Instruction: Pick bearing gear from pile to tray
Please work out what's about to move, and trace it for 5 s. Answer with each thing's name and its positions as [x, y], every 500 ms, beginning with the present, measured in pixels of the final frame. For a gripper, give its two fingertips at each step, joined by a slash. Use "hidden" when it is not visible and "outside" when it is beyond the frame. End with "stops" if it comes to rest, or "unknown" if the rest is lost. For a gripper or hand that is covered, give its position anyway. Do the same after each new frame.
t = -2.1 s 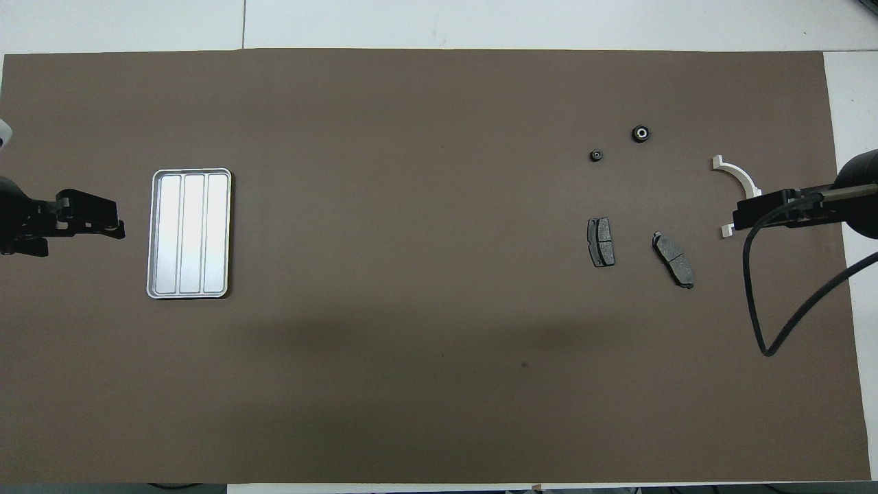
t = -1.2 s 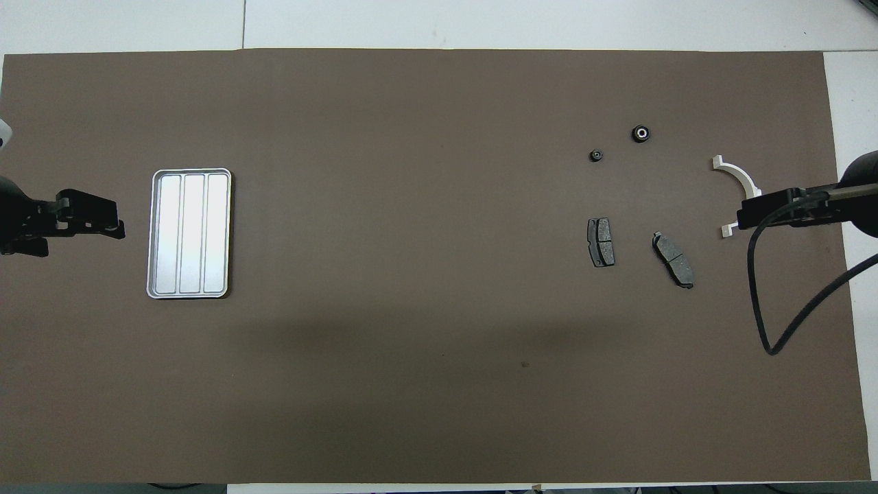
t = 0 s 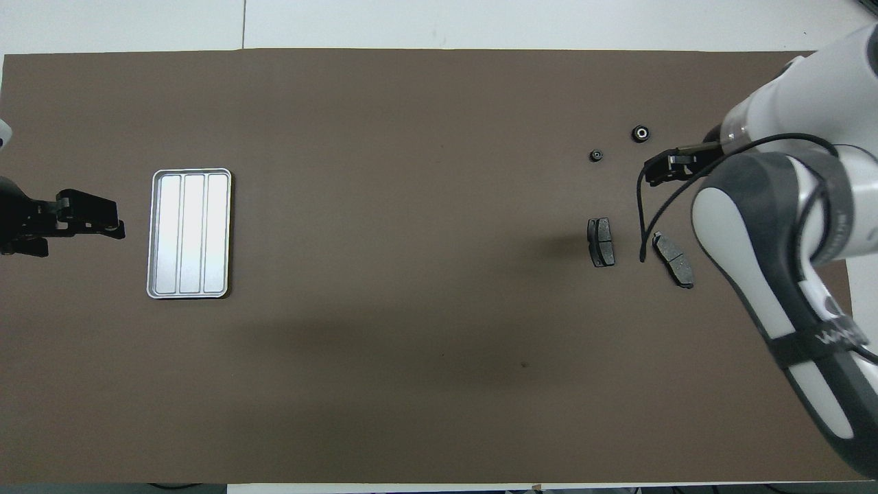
robot's right gripper: [711, 175]/[651, 178] [641, 168]/[591, 166] [627, 166]/[581, 164] [623, 163]/[580, 161] [622, 160]/[580, 157] [605, 154]/[586, 153] [602, 155]/[590, 154] [590, 160]/[577, 158] [441, 210]/[427, 203] [377, 240]/[365, 233] [376, 232]/[365, 226]

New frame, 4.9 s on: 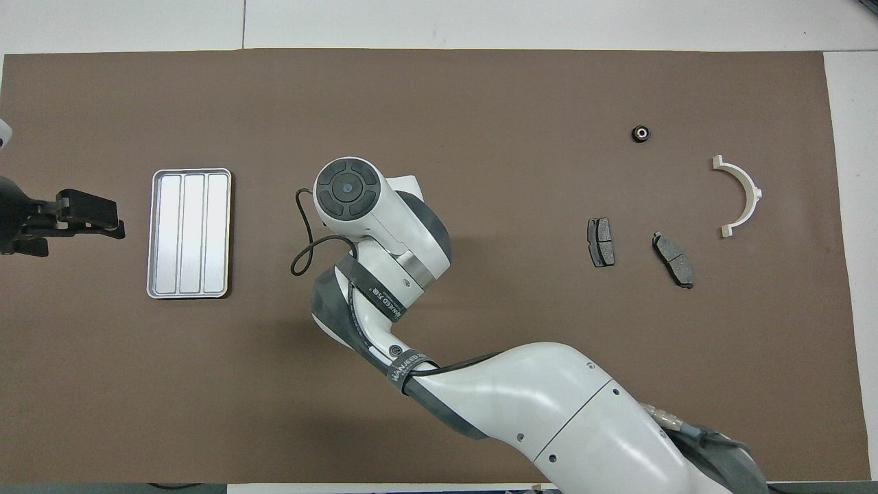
small black bearing gear: hidden hidden hidden [369, 235] [369, 235] [369, 235] [369, 235] hidden hidden hidden [237, 229]
robot's left gripper: [115, 229]/[42, 247] [115, 229]/[42, 247] [120, 229]/[47, 246] [196, 217]/[126, 234] [355, 206]/[303, 223] [377, 207]/[332, 226] [380, 227]/[351, 241] [385, 225]/[359, 239] [382, 225]/[358, 238] [371, 230]/[361, 236] [281, 221]/[269, 224]
robot's right gripper: [377, 233]/[366, 227] [377, 236]/[364, 229] [419, 220]/[376, 196] [551, 146]/[493, 141] [669, 111]/[613, 120] [669, 122]/[620, 128] [656, 129]/[610, 135] [662, 128]/[616, 134] [666, 124]/[624, 129] [658, 125]/[619, 129] [652, 126]/[626, 129]

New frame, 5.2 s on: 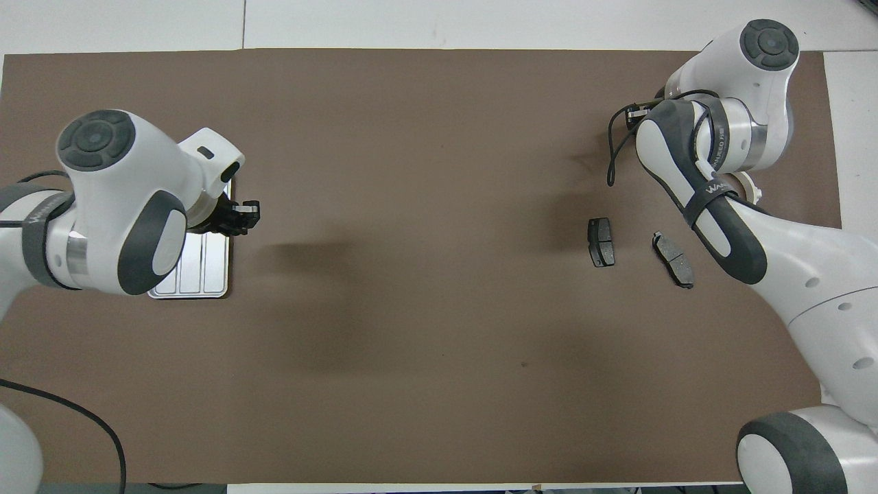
small black bearing gear: [237, 229] [188, 248] [184, 262] [188, 270] [191, 274] [191, 274] [191, 274] [191, 274] [191, 274] hidden hidden
robot's left gripper: [243, 226]/[229, 228] [189, 246]/[176, 246] [188, 258]/[176, 259] [191, 268]/[179, 268] [193, 271]/[180, 272] [203, 266]/[165, 268] [193, 228]/[147, 235] [217, 216]/[166, 228] [233, 208]/[184, 223] [332, 208]/[286, 228] [394, 228]/[355, 247]
robot's right gripper: [649, 127]/[633, 128] [650, 131]/[634, 132] [671, 134]/[651, 137] [585, 177]/[561, 176] [440, 233]/[418, 224] [405, 252]/[388, 244] [388, 256]/[373, 249] [390, 254]/[373, 245] [416, 238]/[372, 212] [490, 186]/[439, 163] [582, 157]/[526, 142]

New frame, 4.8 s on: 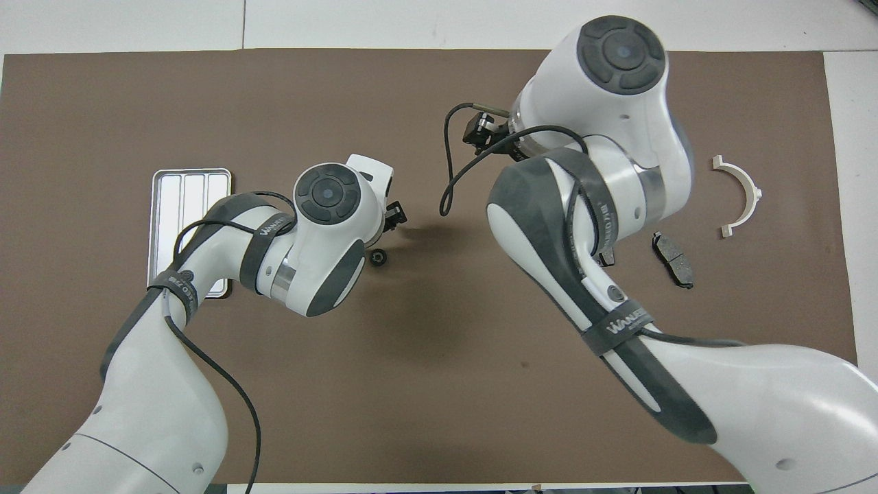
large black bearing gear: [377, 257] [377, 257] hidden hidden hidden hidden hidden [240, 215] [186, 212] stops
robot's left gripper: [385, 222]/[345, 241] [390, 233]/[351, 252] [395, 238]/[357, 256] [391, 239]/[362, 253] [390, 240]/[363, 253] [384, 243]/[370, 250] [343, 229]/[328, 235] [243, 200]/[228, 204] [185, 198]/[169, 201] [193, 205]/[178, 208] [202, 204]/[171, 209]
robot's right gripper: [534, 171]/[481, 150] [642, 141]/[585, 136] [723, 132]/[660, 142] [788, 163]/[716, 173] [813, 196]/[738, 206] [812, 201]/[738, 210] [813, 203]/[738, 207] [813, 202]/[738, 207] [816, 200]/[740, 204] [827, 193]/[750, 198] [828, 193]/[750, 198]

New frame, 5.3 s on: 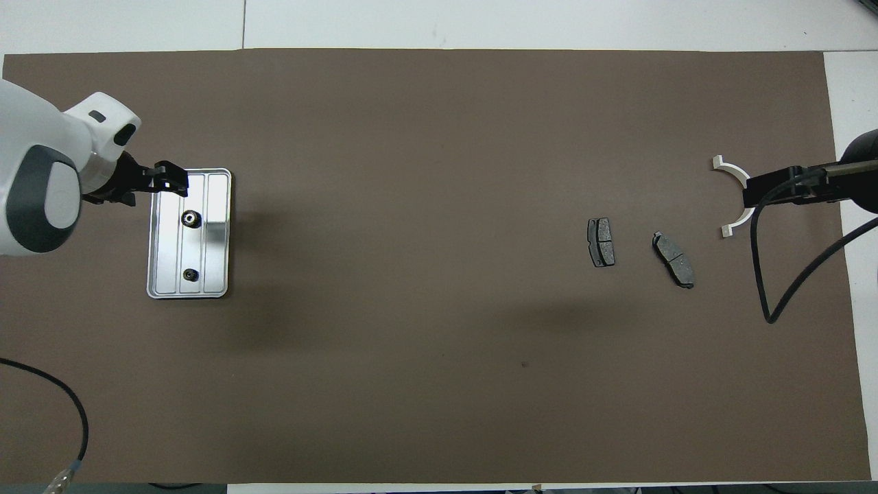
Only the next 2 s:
robot's left gripper: [179, 189]/[131, 198] [119, 219]/[50, 230] [125, 224]/[56, 235] [117, 215]/[47, 226] [117, 214]/[46, 225]

